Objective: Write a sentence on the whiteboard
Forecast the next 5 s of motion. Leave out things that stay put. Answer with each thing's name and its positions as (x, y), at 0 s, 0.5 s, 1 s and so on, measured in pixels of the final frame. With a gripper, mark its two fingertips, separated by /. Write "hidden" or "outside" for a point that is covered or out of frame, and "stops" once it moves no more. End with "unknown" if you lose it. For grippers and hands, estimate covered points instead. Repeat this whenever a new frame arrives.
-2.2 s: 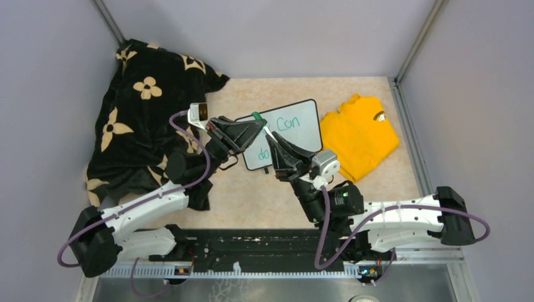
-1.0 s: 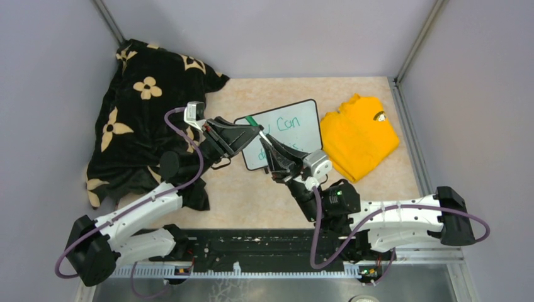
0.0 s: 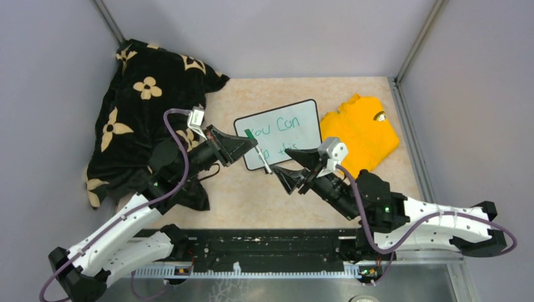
green-capped marker: (259, 151) (254, 164) (251, 174) (251, 176) (250, 174) (241, 175) (231, 183) (228, 189) (230, 191) (232, 190) (235, 187)
robot's left gripper: (256, 140)/(256, 140) (250, 160)/(250, 160) (252, 164)/(252, 164) (253, 168)/(254, 172) (255, 169)/(255, 169) (241, 165)/(241, 165) (232, 178)/(232, 178) (229, 183)/(229, 183) (230, 184)/(230, 184) (234, 181)/(234, 181) (237, 178)/(237, 178)
robot's right gripper: (271, 163)/(284, 149) (255, 179)/(264, 168) (247, 181)/(251, 176) (247, 182)/(248, 180) (248, 182)/(249, 179) (283, 174)/(294, 167) (299, 173)/(311, 169) stops

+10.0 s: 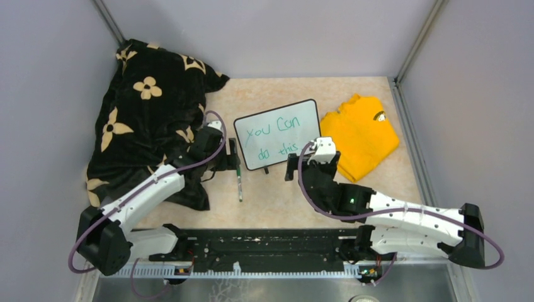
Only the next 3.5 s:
robot's left gripper: (219, 163)/(239, 162) (208, 157)/(231, 152) (204, 139)/(229, 138) (189, 86)/(218, 86) (194, 59)/(225, 60) (209, 71)/(239, 74) (211, 95)/(239, 96) (206, 106)/(234, 108)
robot's right gripper: (290, 158)/(318, 157) (292, 146)/(322, 146) (299, 132)/(330, 132) (303, 93)/(339, 92) (276, 81)/(315, 76) (304, 70)/(336, 74) (331, 89)/(362, 96) (340, 99)/(372, 100)

